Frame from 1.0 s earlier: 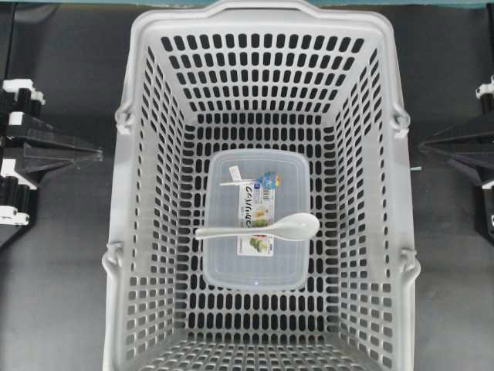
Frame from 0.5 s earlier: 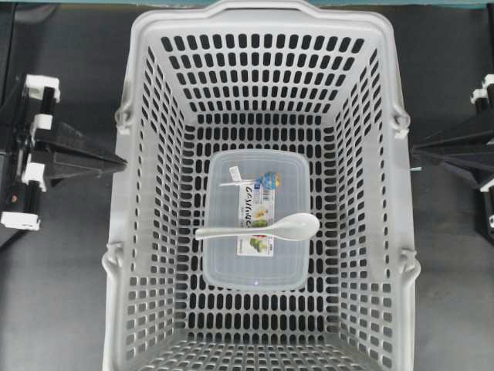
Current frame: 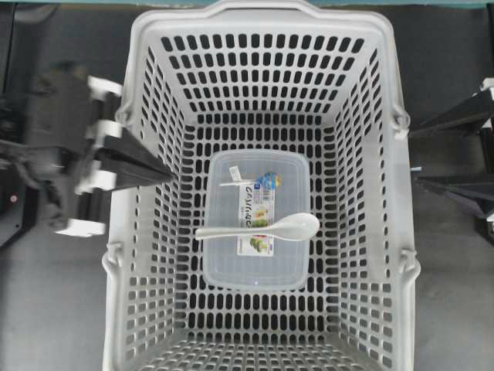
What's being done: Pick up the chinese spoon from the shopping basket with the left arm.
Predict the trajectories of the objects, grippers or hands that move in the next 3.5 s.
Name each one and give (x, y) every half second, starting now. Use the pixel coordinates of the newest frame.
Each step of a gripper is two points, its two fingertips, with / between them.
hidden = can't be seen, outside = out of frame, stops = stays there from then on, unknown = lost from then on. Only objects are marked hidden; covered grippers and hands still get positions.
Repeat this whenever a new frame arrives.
white chinese spoon: (264, 229) (264, 229) (264, 229) (264, 229) (264, 229) (270, 228) (279, 223) (282, 222)
robot's left gripper: (174, 175)/(174, 180) (222, 169)/(219, 228) (252, 194)/(249, 248) (258, 203)/(255, 254) (256, 221)/(254, 239) (264, 224)/(263, 237) (268, 209)/(267, 224) (269, 210)/(268, 225)
robot's right gripper: (421, 187)/(414, 125) (425, 188)/(418, 125) (429, 187)/(422, 123) (430, 186)/(422, 123) (428, 183)/(421, 121) (441, 180)/(433, 117) (444, 181)/(436, 118) (447, 181)/(439, 117)

